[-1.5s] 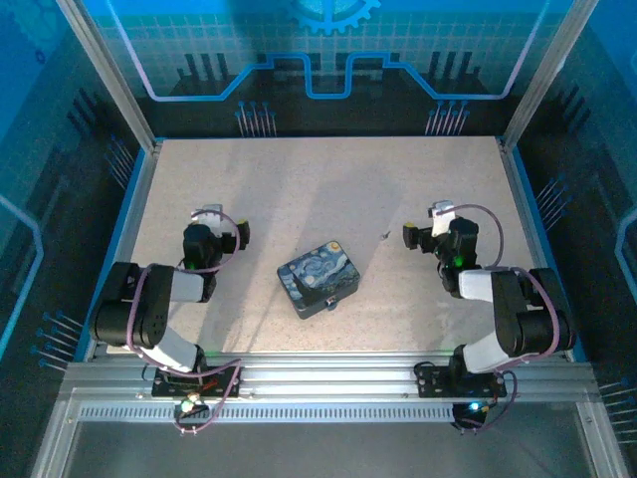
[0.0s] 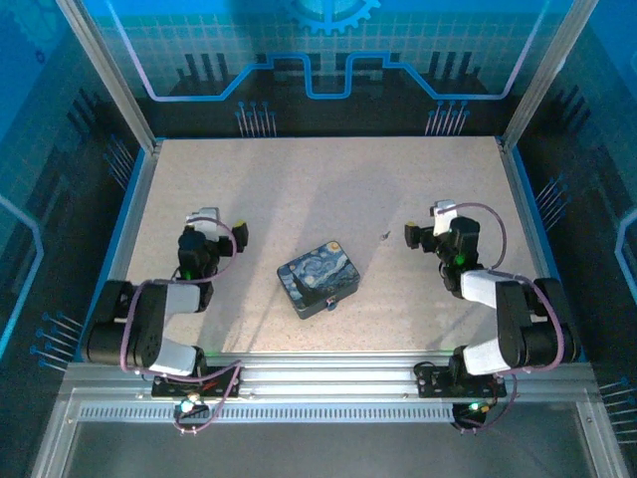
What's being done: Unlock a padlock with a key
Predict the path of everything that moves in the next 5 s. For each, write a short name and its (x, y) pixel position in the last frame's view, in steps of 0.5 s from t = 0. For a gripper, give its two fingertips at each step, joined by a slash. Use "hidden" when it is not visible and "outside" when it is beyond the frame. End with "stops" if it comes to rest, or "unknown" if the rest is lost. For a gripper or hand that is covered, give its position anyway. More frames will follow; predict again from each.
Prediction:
Starry Night tin box: (318, 279) (318, 279) (318, 279) (318, 279) (318, 279) (318, 273) (318, 263) (317, 254) stops
small padlock: (331, 305) (331, 305) (331, 305) (331, 305) (331, 305) (326, 299) (318, 289) (310, 279) stops
robot's left gripper: (203, 219)/(237, 219) (196, 210)/(229, 203) (230, 246)/(256, 230) (260, 278)/(284, 261) (282, 288)/(305, 271) (288, 282)/(310, 266) (286, 255)/(310, 241) (287, 236)/(311, 223) (262, 218)/(286, 204) (245, 228)/(272, 215) (243, 230)/(270, 218)
robot's right gripper: (414, 222)/(447, 219) (410, 216)/(444, 213) (383, 230)/(411, 228) (351, 257)/(376, 254) (334, 268)/(358, 265) (333, 271)/(354, 269) (332, 270)/(354, 269) (328, 267)/(351, 267) (352, 248)/(378, 251) (373, 236)/(392, 243) (379, 229)/(392, 235)

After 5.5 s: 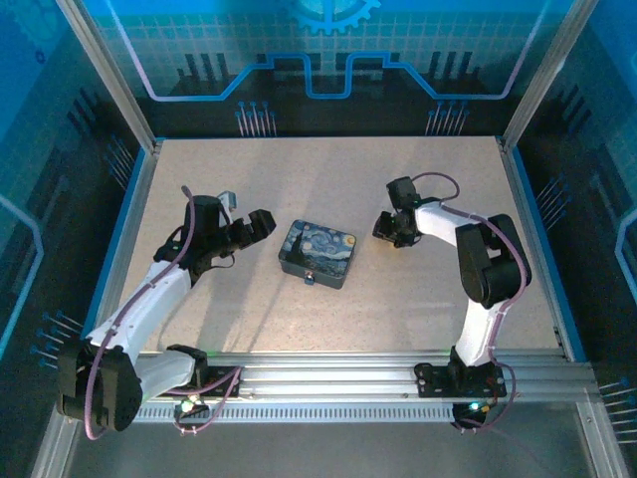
robot's left gripper: (243, 231)/(270, 219) (244, 232)/(271, 220) (244, 233)/(271, 221) (249, 233)/(275, 220) (287, 223)/(305, 210) (320, 225)/(332, 212) (331, 224)/(343, 216) (333, 223)/(341, 218) (336, 220)/(336, 220) stops
robot's right gripper: (380, 233)/(392, 238) (385, 235)/(391, 238) (387, 232)/(388, 233) (389, 234)/(390, 234) (372, 231)/(372, 231) (357, 235)/(357, 235) (344, 236)/(345, 236) (337, 235)/(337, 235) (338, 232)/(338, 231) (343, 232)/(347, 231) (337, 235)/(341, 234)

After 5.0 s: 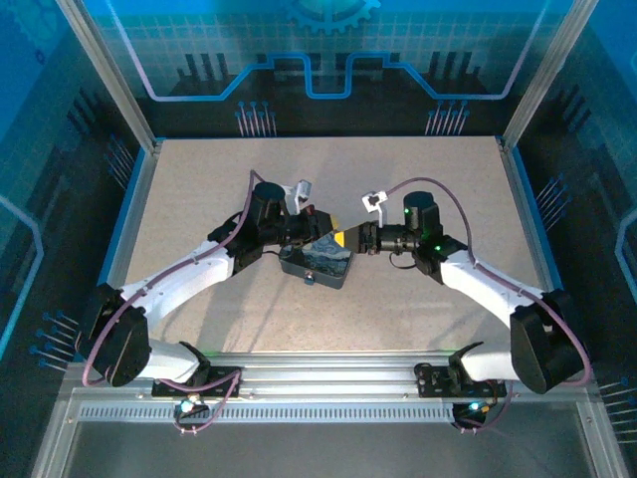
small silver key: (331, 233) (329, 229) (329, 230) (333, 233) (334, 241) (332, 248) (330, 250) (329, 250) (327, 241) stops
robot's left gripper: (336, 220)/(336, 220) (336, 220)/(336, 220) (335, 220)/(335, 220) (316, 218)/(328, 213) (281, 251)/(301, 244) (277, 278)/(297, 273) (286, 277)/(305, 275) (288, 276)/(308, 276) (299, 265)/(319, 265) (300, 259)/(320, 261) (302, 264)/(320, 268)
robot's right gripper: (337, 235)/(341, 234) (335, 231)/(338, 230) (336, 231)/(336, 231) (340, 236)/(340, 236) (341, 245)/(342, 245) (339, 253)/(340, 253) (336, 255)/(337, 255) (335, 255)/(336, 255) (332, 247)/(332, 247) (332, 242)/(332, 242) (332, 242)/(332, 242)

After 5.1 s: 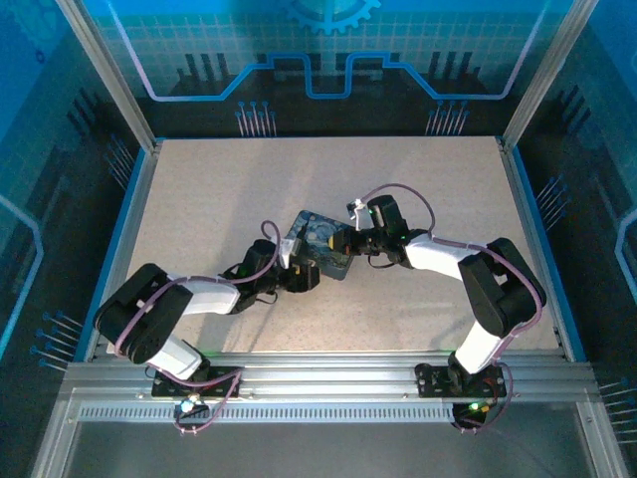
small silver key: (325, 237) (325, 237) (324, 236) (323, 236) (323, 236) (323, 235) (323, 234) (327, 243) (333, 259) (339, 274) (331, 285)
robot's left gripper: (303, 266)/(320, 270) (306, 265)/(323, 270) (313, 267)/(327, 271) stops
robot's right gripper: (332, 242)/(332, 242) (332, 242)/(332, 242) (330, 241)/(331, 241) (330, 241)/(330, 241) (330, 241)/(330, 241) (330, 240)/(330, 240) (329, 239)/(330, 239) (330, 239)/(330, 239) (336, 247)/(337, 246) (349, 273)/(349, 273) (337, 290)/(337, 289)

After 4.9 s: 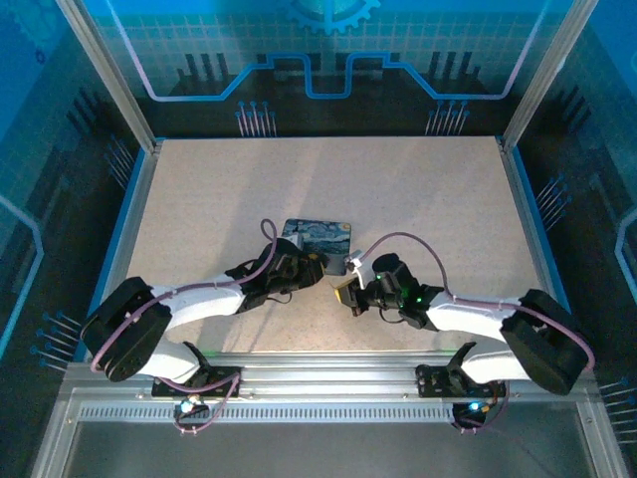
small silver key: (331, 286) (327, 282) (326, 279) (326, 278) (325, 277) (325, 276) (324, 275) (323, 273) stops
robot's right gripper: (338, 289)/(338, 288) (334, 286)/(334, 285) (333, 281)/(333, 281) (332, 280)/(333, 280) (332, 278)/(332, 278) (331, 278)/(331, 278) (330, 277)/(330, 277) (329, 275)/(330, 275) stops

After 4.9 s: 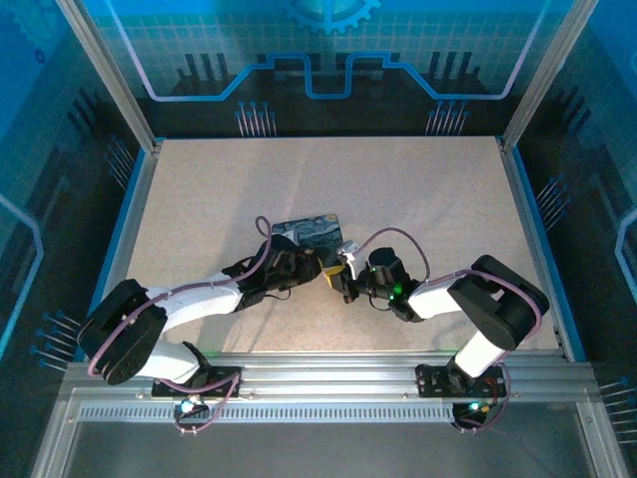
small silver key: (321, 271) (320, 270) (320, 268) (319, 267) (319, 267) (319, 269) (319, 271) (317, 274) (314, 277) stops
robot's left gripper: (315, 263)/(319, 261) (315, 263)/(319, 262) (315, 263)/(320, 262) (315, 261)/(320, 260) (315, 261)/(319, 259) (314, 263)/(321, 261) (311, 265)/(325, 261) (301, 270)/(314, 263) (302, 271)/(314, 263) (305, 274)/(314, 267) (307, 273)/(315, 265)
robot's right gripper: (328, 273)/(329, 272) (329, 272)/(330, 272) (329, 271)/(329, 271) (326, 267)/(327, 266) (326, 267)/(326, 266) (325, 270)/(326, 270) (326, 272)/(327, 272) (322, 277)/(322, 276) (319, 279)/(320, 279) stops

